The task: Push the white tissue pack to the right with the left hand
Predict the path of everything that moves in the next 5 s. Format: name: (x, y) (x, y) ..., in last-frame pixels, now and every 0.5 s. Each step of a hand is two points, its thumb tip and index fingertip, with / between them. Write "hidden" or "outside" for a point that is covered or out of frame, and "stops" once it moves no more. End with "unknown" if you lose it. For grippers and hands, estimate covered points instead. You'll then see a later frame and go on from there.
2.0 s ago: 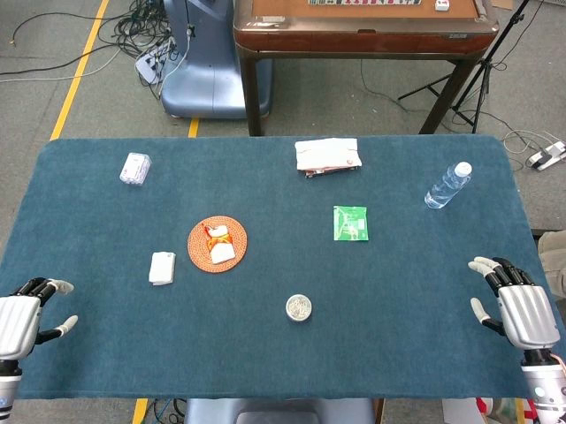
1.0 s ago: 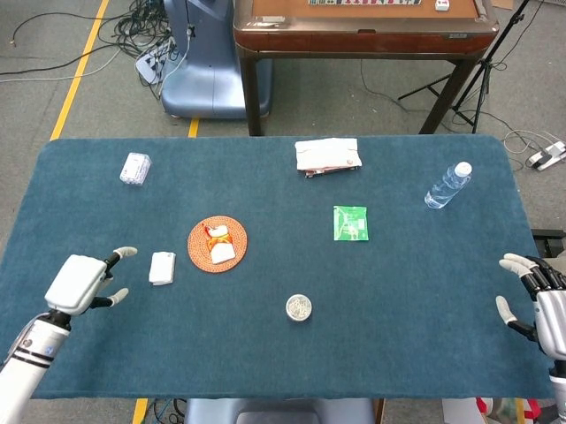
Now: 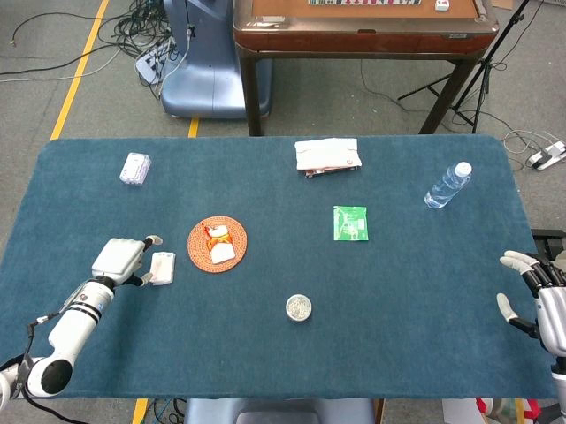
white tissue pack: (162, 268) (162, 268) (163, 270) (164, 282) (165, 302) (167, 310) (167, 310) (167, 310) (167, 310) (179, 305) (190, 299)
left robot hand: (151, 276)/(162, 242) (148, 274)/(156, 244) (150, 282)/(158, 253) (149, 293)/(160, 264) (149, 312)/(162, 284) (157, 312)/(172, 274) (140, 302)/(159, 252) (138, 310)/(157, 259) (149, 316)/(168, 266) (165, 313)/(186, 264) (177, 308)/(198, 258)
right robot hand: (499, 296)/(501, 260) (500, 294)/(501, 259) (501, 294)/(502, 258) (502, 293)/(504, 258) (501, 294)/(503, 258) (501, 295)/(504, 259) (503, 294)/(505, 259) (503, 295)/(505, 259) (506, 294)/(508, 258) (510, 294)/(512, 258) (512, 294)/(515, 258)

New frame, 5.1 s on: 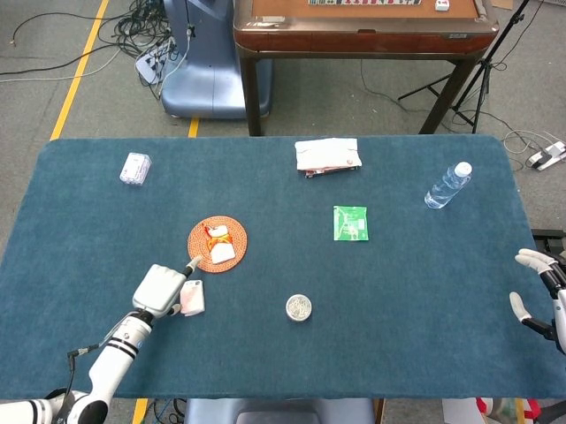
white tissue pack: (192, 298) (201, 296) (207, 291) (209, 289) (209, 289) (209, 289) (212, 289) (226, 287) (237, 286) (247, 285) (255, 282)
left robot hand: (180, 307)/(201, 257) (195, 307)/(216, 258) (209, 303)/(229, 256) (201, 296)/(219, 248) (180, 288)/(196, 237) (184, 287)/(199, 237) (195, 291)/(211, 242) (209, 292)/(227, 243) (221, 293)/(241, 244) (234, 294)/(253, 246) (244, 293)/(264, 245)
right robot hand: (512, 294)/(516, 258) (512, 294)/(516, 258) (513, 294)/(517, 257) (512, 293)/(516, 257) (511, 292)/(515, 256) (514, 292)/(518, 256) (515, 292)/(518, 256) (517, 292)/(522, 256) (520, 292)/(525, 256) (522, 292)/(529, 255) (526, 292)/(533, 255)

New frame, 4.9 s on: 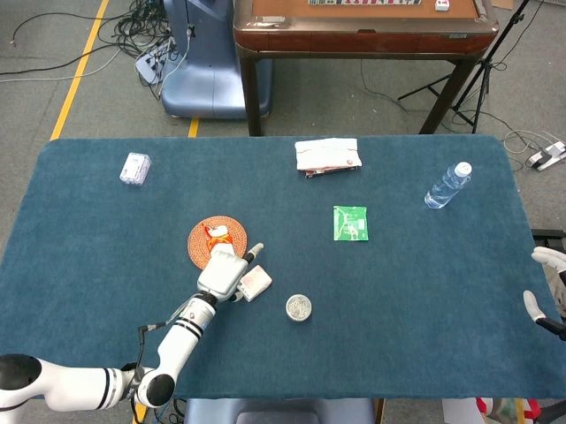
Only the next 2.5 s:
left robot hand: (242, 294)/(262, 246) (253, 291)/(272, 242) (222, 289)/(240, 239) (152, 287)/(163, 235) (107, 307)/(108, 265) (96, 326)/(97, 284)
right robot hand: (525, 292)/(532, 255) (529, 291)/(536, 254) (527, 293)/(533, 256) (516, 296)/(520, 260) (501, 300)/(503, 261) (499, 302)/(501, 263)

